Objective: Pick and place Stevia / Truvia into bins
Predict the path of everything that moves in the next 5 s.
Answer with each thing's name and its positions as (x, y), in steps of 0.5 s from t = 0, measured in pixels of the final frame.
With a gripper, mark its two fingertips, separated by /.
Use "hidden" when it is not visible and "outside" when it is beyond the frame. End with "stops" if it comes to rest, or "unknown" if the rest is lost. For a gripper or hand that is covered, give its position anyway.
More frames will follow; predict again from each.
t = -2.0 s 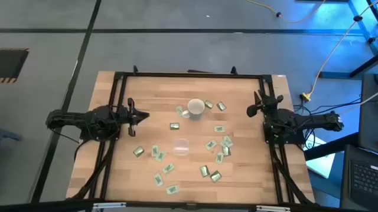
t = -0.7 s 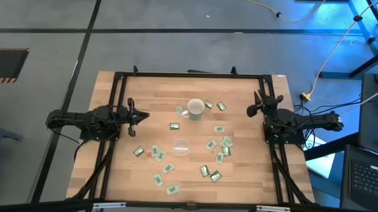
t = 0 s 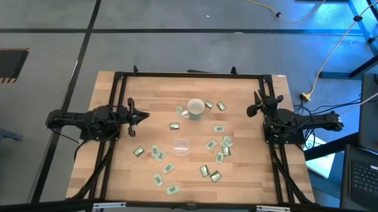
robot's right gripper: (254, 92)/(258, 90) (255, 92)/(258, 90) (253, 92)/(257, 91) (253, 92)/(257, 91) (241, 103)/(243, 100) (237, 124)/(237, 120) (236, 126)/(235, 122) (236, 126)/(235, 122) (236, 125)/(235, 121) (236, 124)/(235, 120) (236, 115)/(237, 111)

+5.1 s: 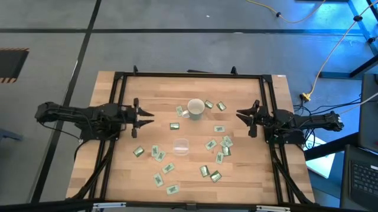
shiny green sweetener packet: (139, 151) (139, 151) hidden hidden hidden hidden hidden (185, 145) (182, 148) stops
robot's left gripper: (155, 117)/(155, 121) (143, 137)/(143, 140) (138, 146)/(138, 149) (138, 147)/(138, 150) (139, 149)/(139, 150) (149, 150)/(149, 150) (177, 137)/(177, 137) (182, 142)/(182, 142) (182, 144)/(181, 146) (171, 133)/(171, 136) (171, 125)/(171, 128)
robot's right gripper: (236, 115)/(237, 111) (236, 115)/(237, 111) (236, 115)/(237, 111) (236, 115)/(237, 111) (236, 115)/(237, 111) (236, 115)/(237, 111) (236, 115)/(237, 111) (236, 115)/(237, 111) (236, 115)/(237, 111) (236, 119)/(236, 115) (232, 121)/(232, 118)

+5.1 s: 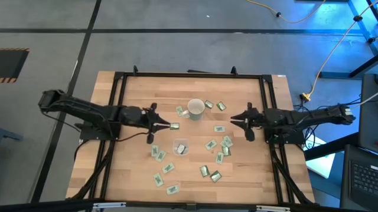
pale green sweetener packet: (224, 145) (224, 145) (224, 145) hidden hidden hidden (198, 140) (185, 143) (182, 147) (180, 150) (180, 150)
robot's left gripper: (170, 124)/(170, 126) (170, 122)/(170, 124) (170, 122)/(170, 125) (170, 123)/(170, 125) (170, 123)/(170, 125) (170, 123)/(170, 125) (168, 124)/(168, 127) (167, 125)/(167, 127) (167, 125)/(167, 127) (167, 127)/(167, 129) (161, 136)/(161, 138)
robot's right gripper: (230, 122)/(231, 119) (228, 138)/(229, 135) (231, 146)/(234, 144) (231, 144)/(233, 142) (233, 143)/(233, 143) (229, 136)/(229, 136) (196, 136)/(196, 136) (187, 144)/(187, 144) (185, 146)/(185, 146) (187, 147)/(186, 143) (203, 133)/(203, 129)

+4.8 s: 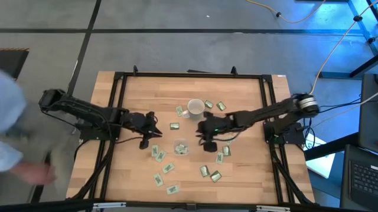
robot's left gripper: (162, 135)/(162, 137) (161, 137)/(161, 139) (161, 137)/(161, 139) (161, 137)/(161, 139) (161, 137)/(161, 139) (161, 137)/(161, 139) (161, 137)/(161, 139) (162, 136)/(161, 138) (162, 136)/(161, 139) (153, 141)/(153, 145) (155, 146)/(155, 149)
robot's right gripper: (197, 137)/(197, 133) (209, 130)/(208, 126) (211, 130)/(210, 125) (211, 130)/(211, 126) (212, 130)/(211, 126) (212, 130)/(212, 126) (214, 130)/(214, 126) (223, 126)/(223, 122) stops

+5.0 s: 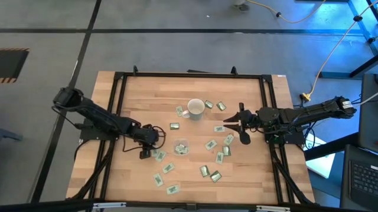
pale green sweetener packet: (155, 151) (155, 151) (154, 147) (175, 140) (178, 145) (180, 148) stops
robot's left gripper: (155, 146)/(155, 149) (154, 146)/(154, 148) (157, 145)/(157, 145) (175, 134)/(175, 134) (181, 143)/(181, 143) (181, 142)/(180, 144) (171, 132)/(171, 134) (164, 128)/(164, 130) (161, 128)/(160, 131) stops
robot's right gripper: (223, 126)/(223, 122) (224, 126)/(223, 122) (224, 126)/(223, 122) (224, 126)/(223, 122) (224, 126)/(223, 122) (223, 127)/(223, 123) (222, 127)/(222, 123) (222, 126)/(222, 122) (221, 118)/(222, 115) (221, 123)/(222, 120) (222, 128)/(223, 125)

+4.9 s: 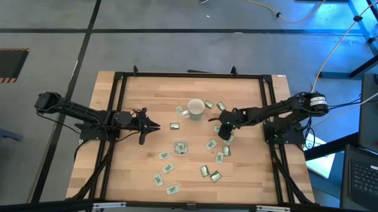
pale green sweetener packet: (220, 128) (219, 130) (220, 130) (219, 131) (210, 129) (200, 127) (184, 138) (180, 147) stops
robot's left gripper: (161, 126)/(161, 129) (161, 127)/(160, 129) (160, 127)/(160, 129) (160, 126)/(160, 128) (160, 126)/(160, 128) (160, 126)/(160, 128) (160, 126)/(160, 128) (160, 126)/(160, 128) (160, 126)/(160, 128) (162, 123)/(162, 126) (171, 122)/(171, 126)
robot's right gripper: (222, 128)/(223, 125) (221, 129)/(222, 127) (222, 132)/(223, 130) (222, 133)/(222, 131) (221, 131)/(221, 131) (203, 129)/(203, 129) (186, 140)/(186, 140) (185, 146)/(185, 146) (190, 145)/(189, 142) (209, 138)/(209, 134) (213, 132)/(214, 128)

